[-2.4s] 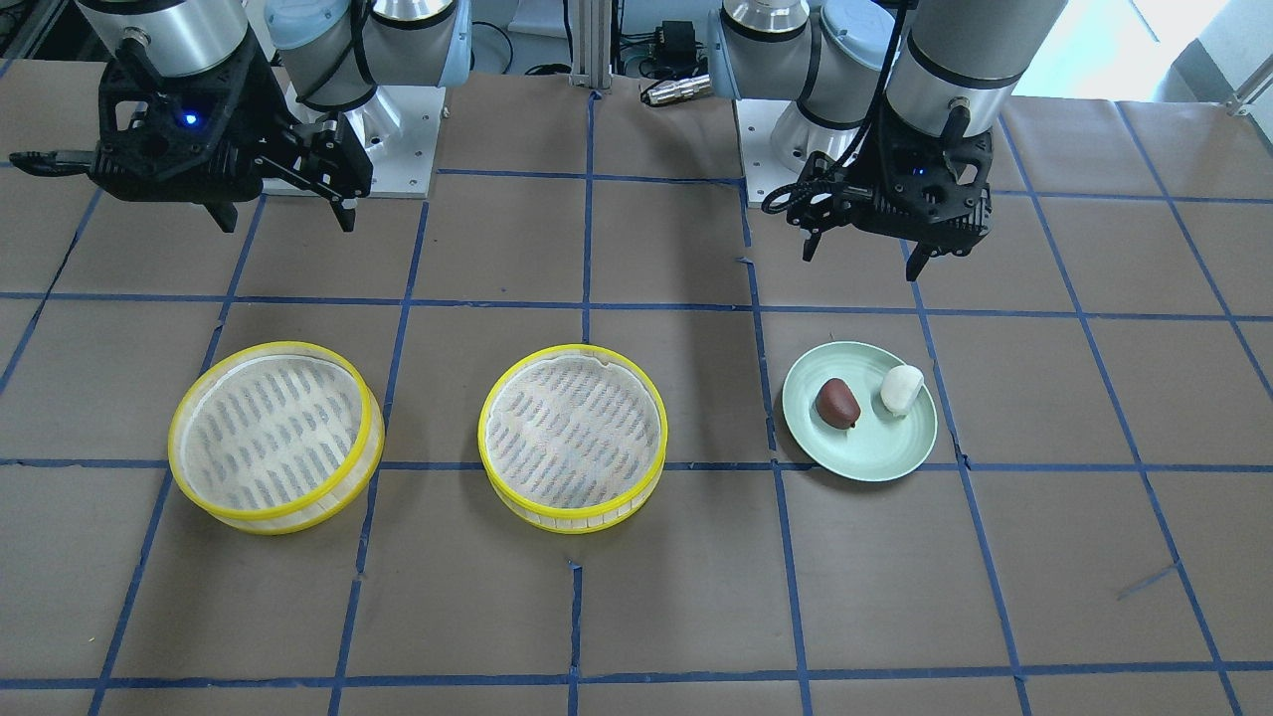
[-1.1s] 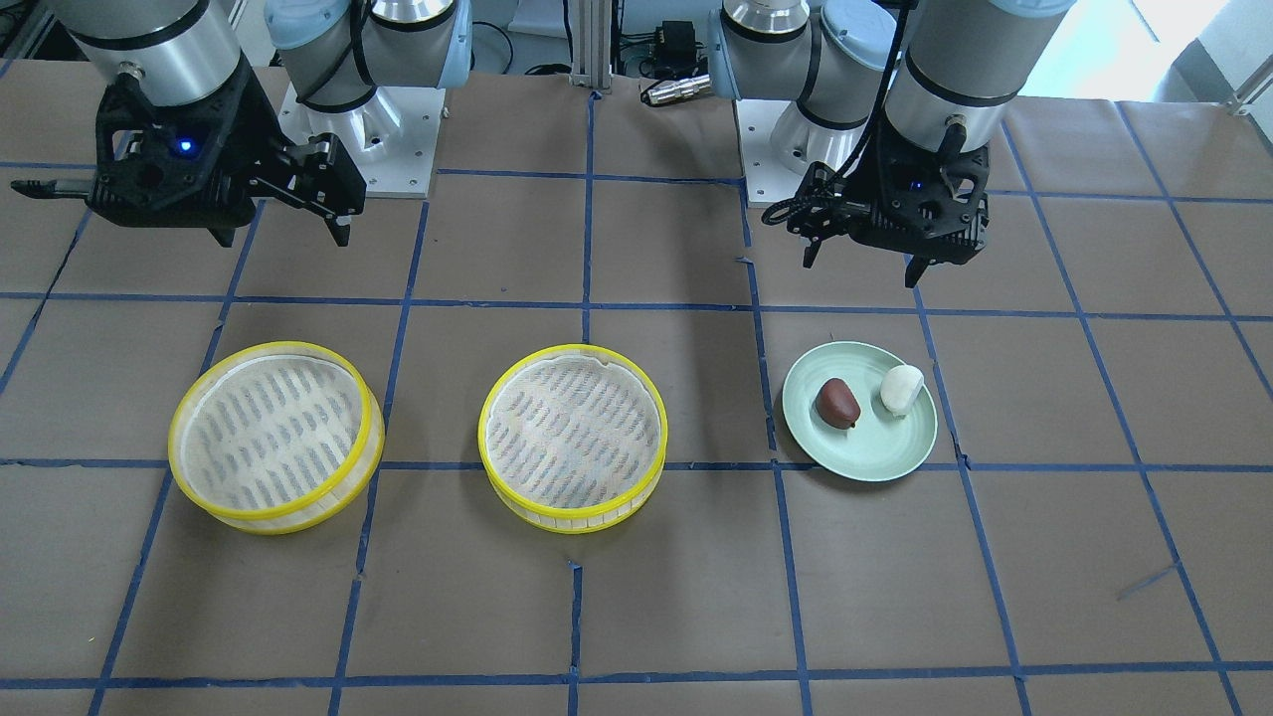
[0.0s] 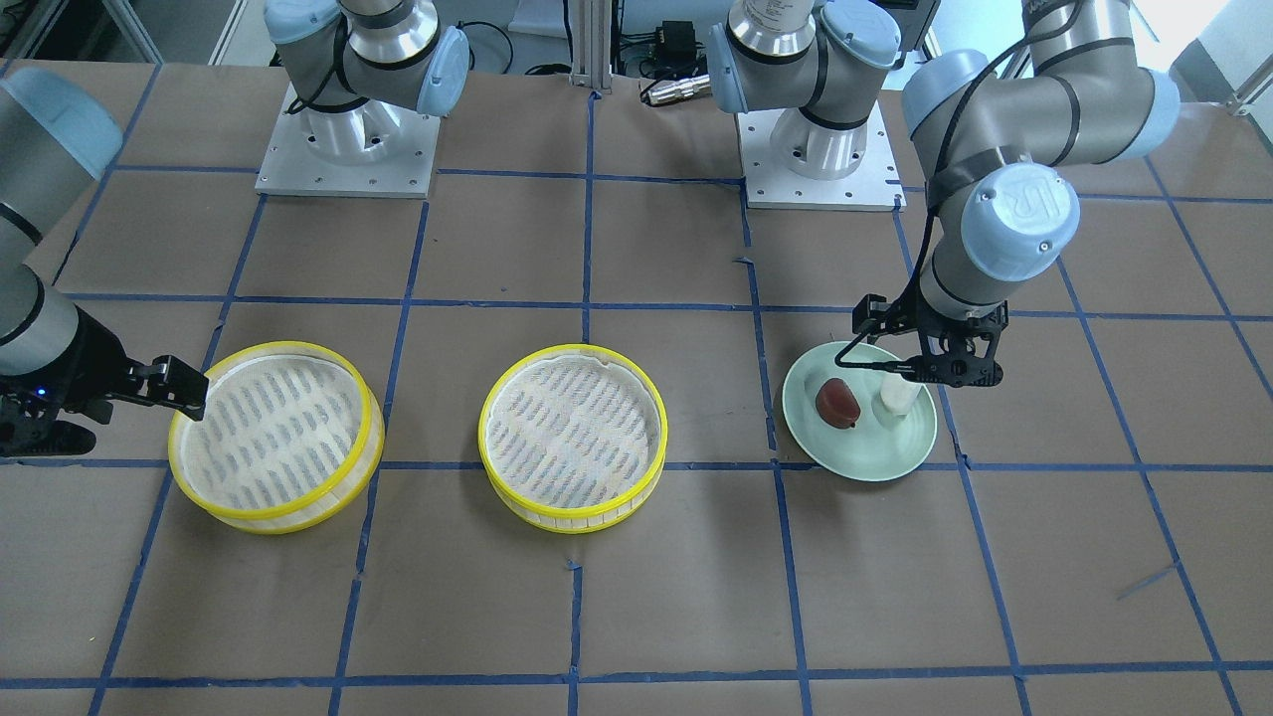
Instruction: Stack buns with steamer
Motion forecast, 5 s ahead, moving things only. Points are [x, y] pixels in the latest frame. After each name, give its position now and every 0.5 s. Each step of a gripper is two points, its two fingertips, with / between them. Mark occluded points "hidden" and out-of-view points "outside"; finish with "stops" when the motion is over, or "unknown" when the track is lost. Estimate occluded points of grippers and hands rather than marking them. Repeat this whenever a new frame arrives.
yellow-rimmed steamer basket: [276, 438] [276, 438] [275, 439] [273, 441] [271, 443] [260, 446] [268, 445] [323, 437] [378, 428] [439, 421] [507, 416]
white bun: [901, 390] [901, 390] [899, 396] [896, 403] [893, 410] [733, 418] [619, 426] [622, 436] [625, 446] [627, 452] hidden
robot's left gripper: [944, 340]/[872, 336] [931, 375]/[866, 371] [915, 375]/[880, 373] [902, 379]/[899, 379] [892, 388]/[890, 389] [732, 385]/[729, 385] [607, 408]/[595, 407] [622, 405]/[560, 402] [741, 411]/[664, 407] [853, 393]/[784, 391] [859, 387]/[804, 386]
robot's right gripper: [201, 411]/[115, 414] [202, 426]/[126, 426] [205, 434]/[160, 433] [192, 433]/[177, 433] [182, 432]/[175, 432] [171, 434]/[164, 434] [157, 431]/[150, 431] [167, 410]/[160, 409] [251, 386]/[243, 384] [374, 372]/[367, 369] [466, 361]/[460, 357]

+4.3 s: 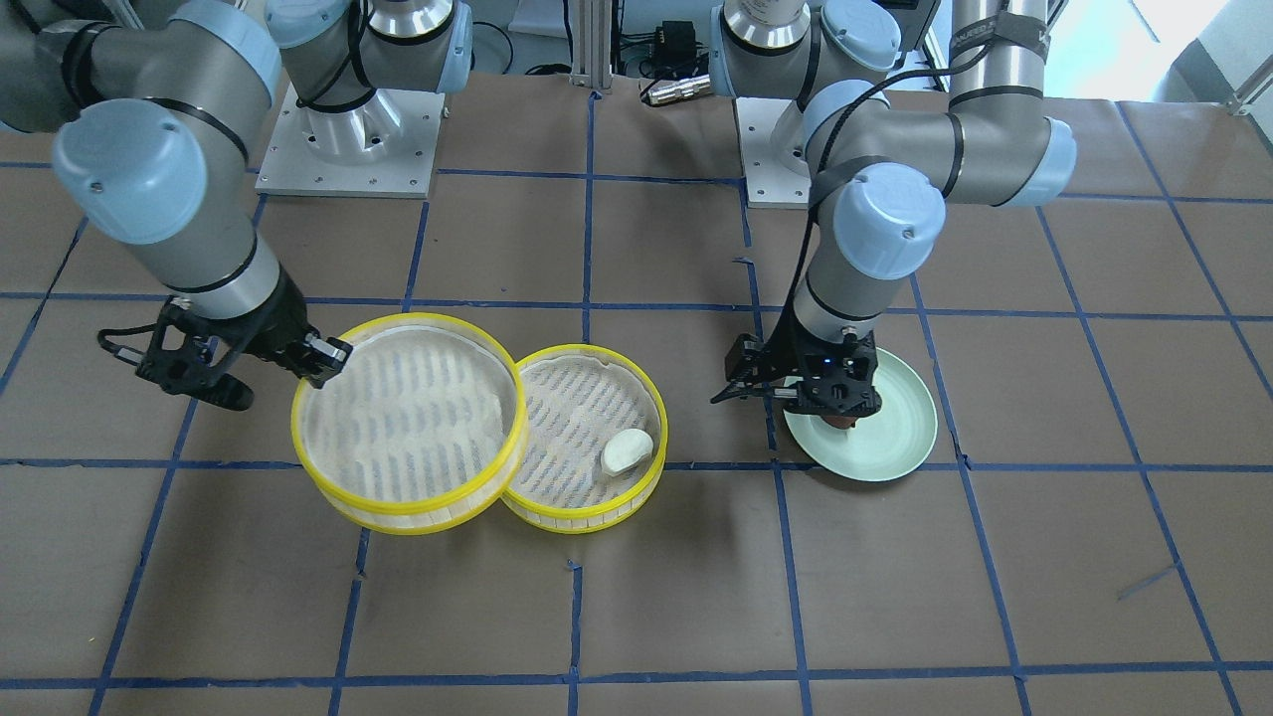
yellow-rimmed steamer basket: [410, 424] [478, 418] [545, 413] [566, 412] stops
brown bun: [837, 404] [837, 404] [837, 404] [844, 416] [836, 421] [808, 416] [724, 402] [667, 393] [617, 415] [568, 442] [561, 445]
robot's left gripper: [813, 398]/[741, 394] [865, 388]/[802, 387] [847, 389]/[810, 388] [838, 400]/[834, 400] [850, 403]/[846, 403] [806, 397]/[802, 397] [723, 382]/[718, 381] [666, 371]/[661, 371] [598, 373]/[590, 372] [622, 373]/[552, 369] [709, 383]/[622, 358]
robot's right gripper: [318, 379]/[311, 377] [438, 364]/[432, 360] [484, 359]/[478, 356] [487, 360]/[481, 356] [490, 361]/[484, 358] [492, 361]/[486, 358] [496, 362]/[486, 356] [494, 379]/[436, 354] [386, 327]/[300, 308] [345, 233]/[241, 226] [355, 224]/[252, 224]

